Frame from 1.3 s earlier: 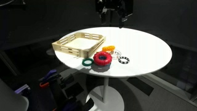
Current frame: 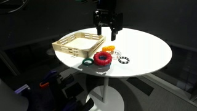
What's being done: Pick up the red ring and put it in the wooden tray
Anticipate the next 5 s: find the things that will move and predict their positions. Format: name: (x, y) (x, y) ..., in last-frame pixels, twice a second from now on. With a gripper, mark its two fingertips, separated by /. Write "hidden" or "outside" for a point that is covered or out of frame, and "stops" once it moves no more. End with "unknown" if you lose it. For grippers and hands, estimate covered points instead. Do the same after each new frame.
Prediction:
red ring: (102, 59) (102, 59) (102, 59) (102, 59) (102, 59) (102, 52) (101, 44) (100, 35) (93, 27) (89, 28) (86, 29)
gripper: (113, 40)/(100, 35) (109, 49)/(100, 43) (109, 50)/(99, 45) (106, 55)/(97, 49) (104, 58)/(96, 52) (102, 58)/(99, 56) (102, 51)/(99, 49) (99, 36)/(96, 34) (92, 28)/(88, 27) (88, 27)/(84, 26) (84, 30)/(81, 29)

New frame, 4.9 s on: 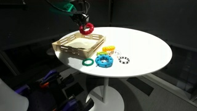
red ring: (87, 29) (85, 30) (85, 32) (84, 31) (84, 30) (84, 31) (84, 33) (83, 35) (84, 38) (84, 44) (84, 46)
gripper: (85, 30)/(81, 29) (84, 30)/(81, 29) (82, 34)/(79, 33) (82, 31)/(79, 30) (82, 31)/(79, 30) (82, 32)/(78, 31) (81, 32)/(78, 31) (82, 34)/(78, 33) (82, 39)/(79, 38) (83, 44)/(78, 43) (87, 41)/(77, 38)

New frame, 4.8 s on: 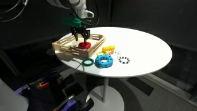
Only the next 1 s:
gripper: (85, 44)/(77, 41) (88, 38)/(78, 35) (91, 30)/(80, 28)

